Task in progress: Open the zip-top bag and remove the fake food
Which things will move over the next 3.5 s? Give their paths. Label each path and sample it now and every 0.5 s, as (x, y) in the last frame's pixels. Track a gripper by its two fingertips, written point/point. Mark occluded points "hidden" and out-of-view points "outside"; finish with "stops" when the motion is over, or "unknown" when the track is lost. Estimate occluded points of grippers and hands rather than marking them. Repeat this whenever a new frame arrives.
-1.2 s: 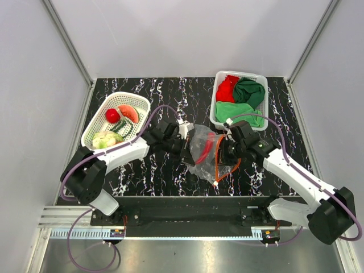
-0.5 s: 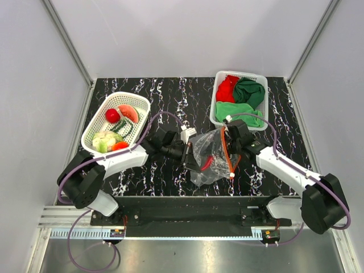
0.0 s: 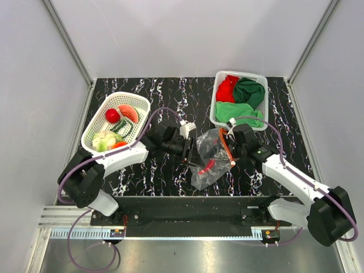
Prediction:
clear zip-top bag with orange zipper: (212, 158) (212, 156) (208, 162) (204, 164) stops
red toy chili pepper: (208, 167) (212, 171) (220, 162) (210, 135) (182, 114) (152, 121) (134, 127) (138, 126)
robot's left gripper: (198, 165)/(204, 165) (196, 160)/(201, 159) (195, 162)/(195, 162) (180, 159)/(192, 158) (145, 142)/(163, 143) (126, 150)/(145, 149) (126, 152)/(146, 151) (138, 144)/(157, 143)
robot's right gripper: (205, 157)/(208, 158) (210, 160)/(214, 161) (221, 149)/(225, 149) (221, 120)/(226, 120) (179, 102)/(183, 103) (133, 113)/(136, 113) (126, 119)/(139, 121) (147, 125)/(164, 124)

